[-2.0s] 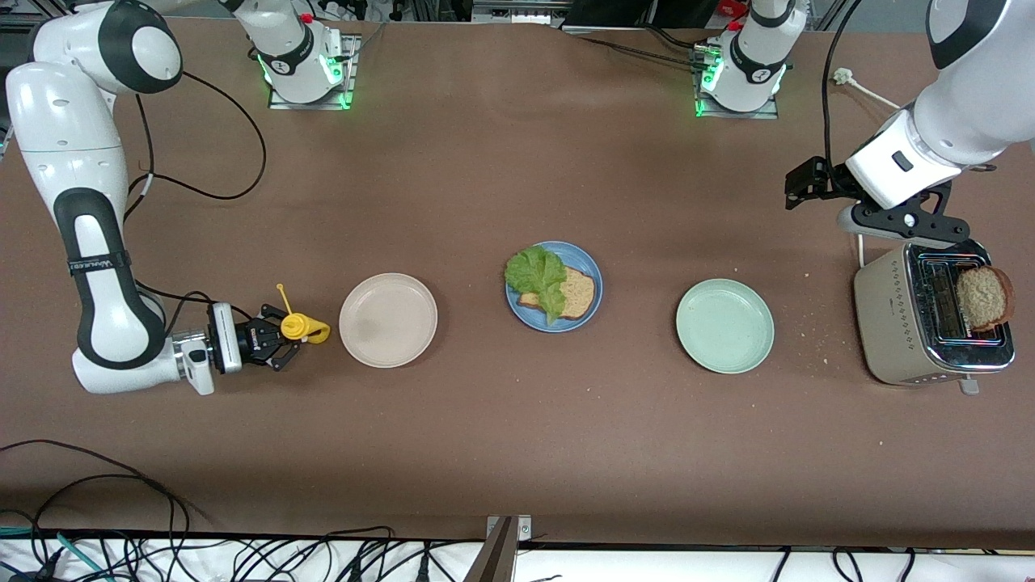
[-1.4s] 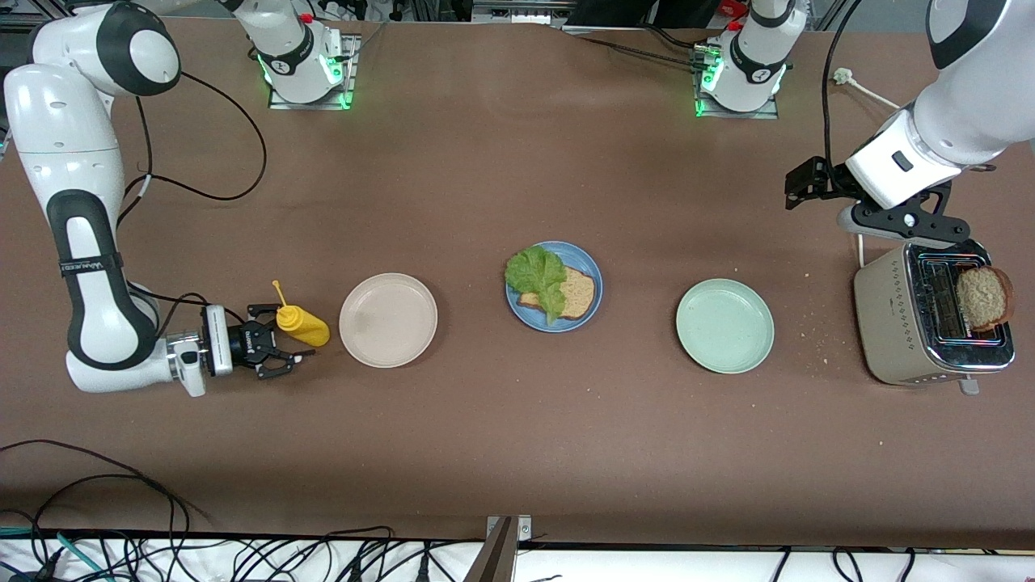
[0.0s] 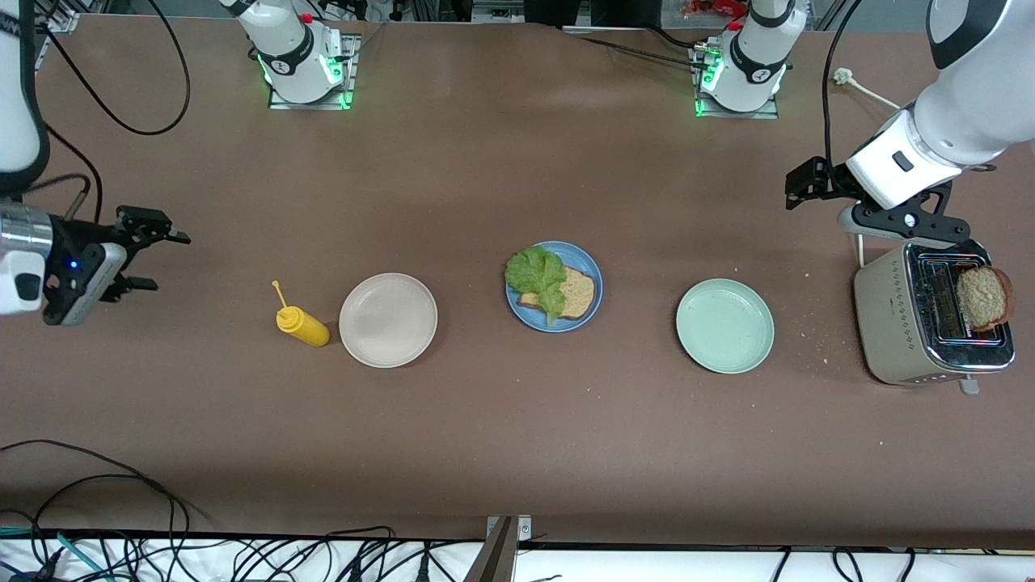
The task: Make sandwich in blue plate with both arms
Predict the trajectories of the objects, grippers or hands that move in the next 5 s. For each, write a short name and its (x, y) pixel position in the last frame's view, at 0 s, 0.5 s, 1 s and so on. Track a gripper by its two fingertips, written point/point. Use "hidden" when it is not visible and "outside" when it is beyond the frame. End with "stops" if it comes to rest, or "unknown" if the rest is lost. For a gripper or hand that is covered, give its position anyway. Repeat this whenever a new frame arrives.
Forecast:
robot's right gripper: (155, 282)/(186, 240) (131, 206)/(190, 184) (120, 152)/(186, 148) (92, 173)/(156, 175) (92, 172)/(157, 174) (85, 170)/(151, 171) (73, 158)/(141, 159) (75, 166)/(143, 167) stops

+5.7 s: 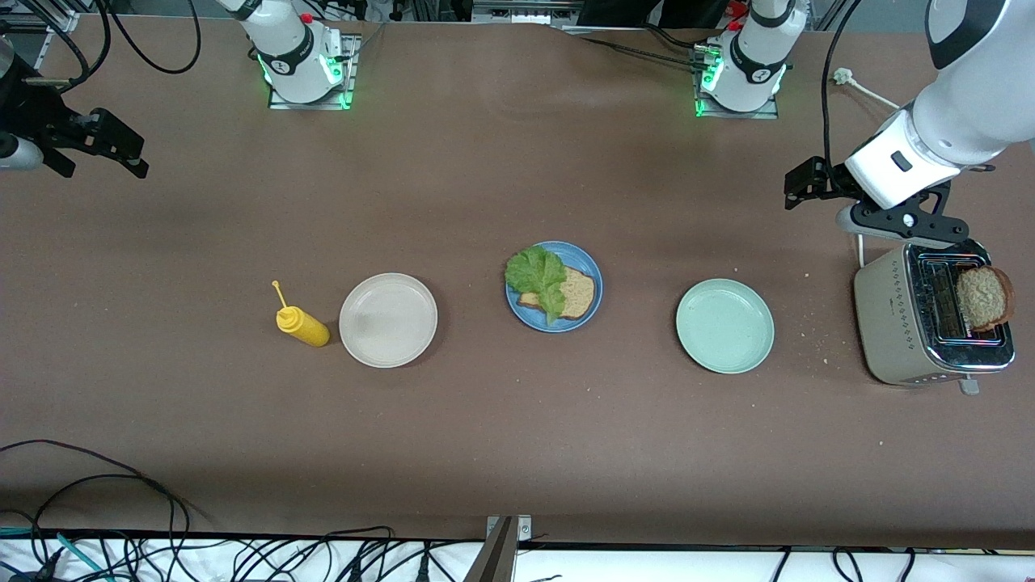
slice of brown bread: (977, 299) (977, 299) (977, 299) (977, 299) (975, 299) (971, 284) (918, 267) (743, 249) (602, 245) (555, 264) (545, 274)
robot's left gripper: (790, 203)/(851, 214) (848, 231)/(909, 233) (944, 271)/(1003, 269) (984, 289)/outside (986, 294)/(1008, 294) (1001, 286)/(1006, 287) (967, 251)/(972, 253) (761, 228)/(765, 231) (622, 255)/(623, 256) (566, 272)/(566, 274) (575, 279)/(580, 293)

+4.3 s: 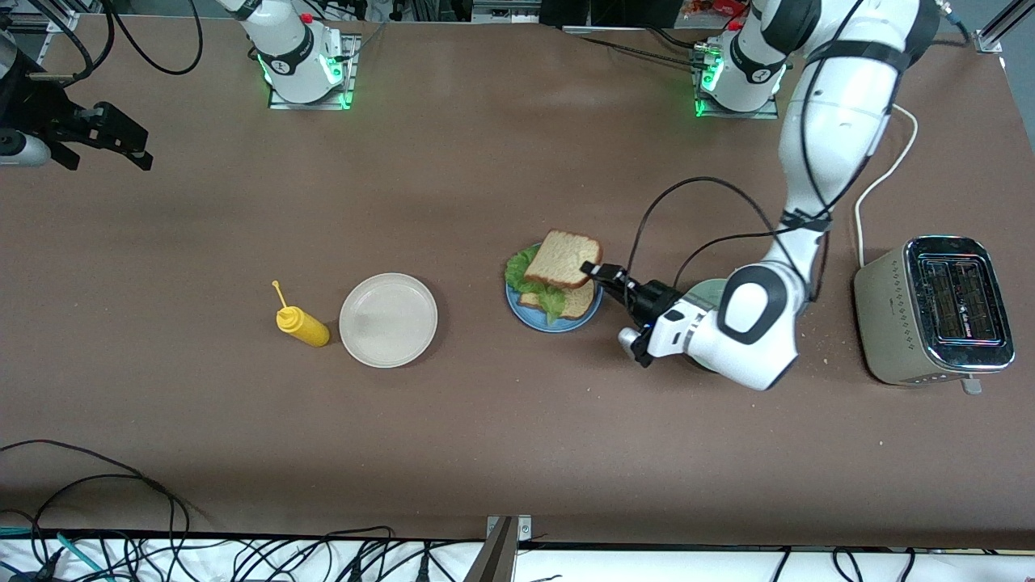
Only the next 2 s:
slice of brown bread: (563, 259) (545, 271) (547, 278) stops
robot's left gripper: (585, 265)/(586, 267) (567, 277)/(569, 283) (602, 279)/(612, 307) (656, 274)/(679, 305) (731, 239)/(783, 264)

